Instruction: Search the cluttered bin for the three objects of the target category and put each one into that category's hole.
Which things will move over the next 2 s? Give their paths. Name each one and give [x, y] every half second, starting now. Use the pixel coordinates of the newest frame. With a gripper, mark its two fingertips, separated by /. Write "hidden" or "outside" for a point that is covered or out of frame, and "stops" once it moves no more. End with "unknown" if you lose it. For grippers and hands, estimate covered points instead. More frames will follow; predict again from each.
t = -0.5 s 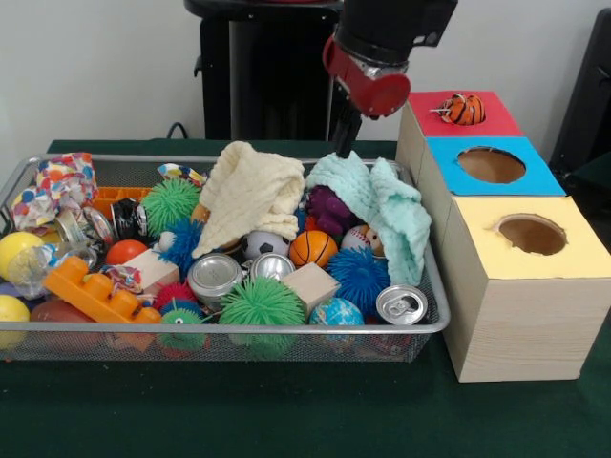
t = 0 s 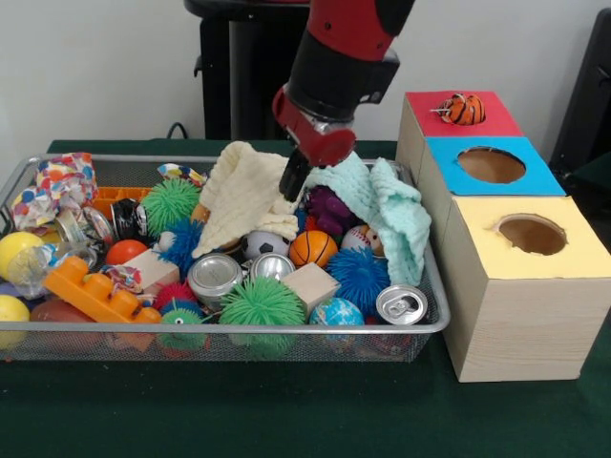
cream knitted cloth: [250, 196] [243, 204] [238, 205] stops
silver can: [216, 281] [211, 283] [205, 286] stops
shiny aluminium can: [271, 273] [266, 276] [259, 281] [254, 284] [254, 285]
pale wooden block: [150, 274] [149, 273] [141, 272] stops
gripper: [286, 184]/[286, 184] [255, 236]/[255, 236] [237, 282]/[237, 282] [226, 314]/[226, 314] [215, 315]/[215, 315]

